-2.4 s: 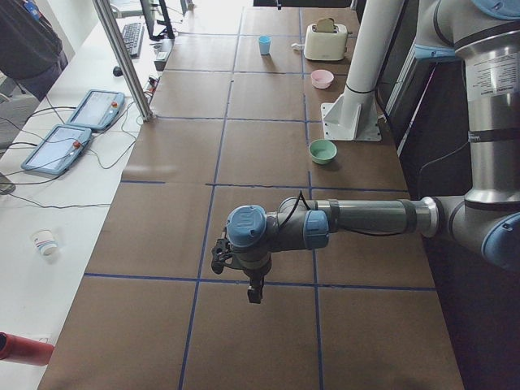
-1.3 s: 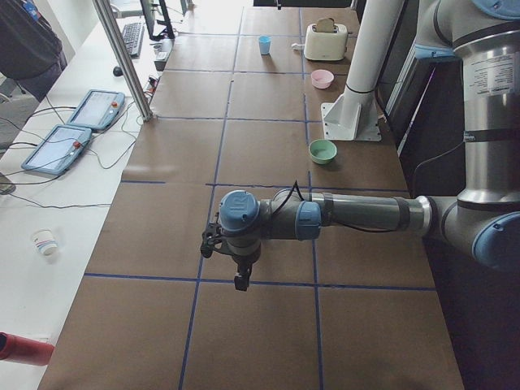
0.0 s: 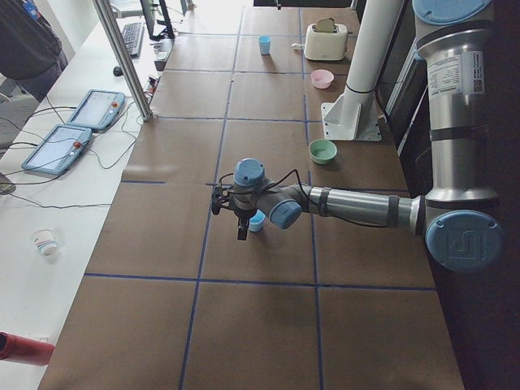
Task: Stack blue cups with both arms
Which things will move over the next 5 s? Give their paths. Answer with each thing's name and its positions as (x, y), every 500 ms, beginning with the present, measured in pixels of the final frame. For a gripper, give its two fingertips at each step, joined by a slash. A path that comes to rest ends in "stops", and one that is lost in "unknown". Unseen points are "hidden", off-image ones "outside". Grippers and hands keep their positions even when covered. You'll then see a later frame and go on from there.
blue cup: (255, 219) (255, 219) (255, 219) (255, 219) (254, 179) (254, 136) (256, 120) (259, 116) (262, 112) stops
left gripper: (241, 240)/(244, 232) (245, 236)/(247, 228) (248, 232)/(250, 225) (252, 229)/(253, 222) (251, 187)/(252, 182) (249, 142)/(251, 138) (252, 126)/(253, 122) (256, 123)/(257, 119) (257, 122)/(259, 118) (248, 137)/(247, 132) (251, 185)/(251, 180)

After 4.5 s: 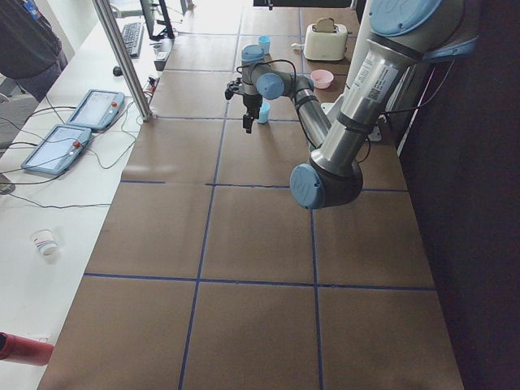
blue cup: (264, 46) (264, 46) (264, 46) (264, 46) (264, 46) (264, 46) (264, 46) (264, 46) (262, 53) (260, 64) (258, 74)
left gripper: (248, 133)/(247, 128) (251, 181)/(251, 177) (254, 230)/(254, 225) (257, 278)/(258, 273) (257, 280)/(259, 275) (257, 280)/(259, 275) (257, 280)/(259, 275) (257, 280)/(259, 275) (257, 281)/(259, 276) stops
right gripper: (271, 11)/(271, 9) (270, 12)/(270, 10) (268, 13)/(268, 11) (267, 14)/(267, 11) (265, 25)/(265, 23) (263, 35)/(263, 32) (263, 38)/(264, 35) (264, 41)/(264, 38) (262, 49)/(263, 46) (260, 59)/(261, 57) (258, 69)/(259, 67)

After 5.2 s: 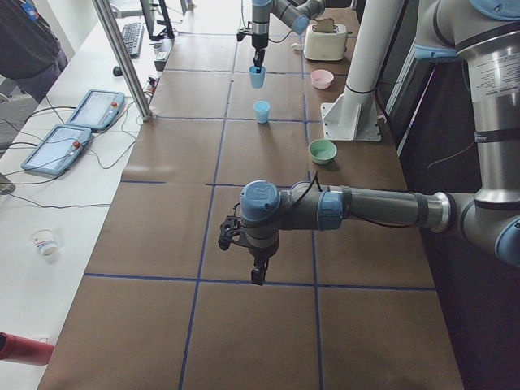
blue cup: (257, 77) (260, 89) (262, 100) (262, 109) stops
left gripper: (257, 284)/(258, 280) (257, 284)/(258, 279) (257, 284)/(258, 279) (256, 284)/(258, 279) (257, 289)/(259, 284) (259, 293)/(260, 288) (260, 294)/(262, 289) (262, 295)/(263, 290) (264, 297)/(265, 292) stops
right gripper: (257, 72)/(258, 70) (260, 84)/(261, 82) (261, 93)/(263, 90) (261, 95)/(262, 91) (251, 67)/(252, 63) (248, 40)/(248, 38) (262, 27)/(262, 25) (277, 13)/(277, 12) (281, 10)/(281, 8) stops

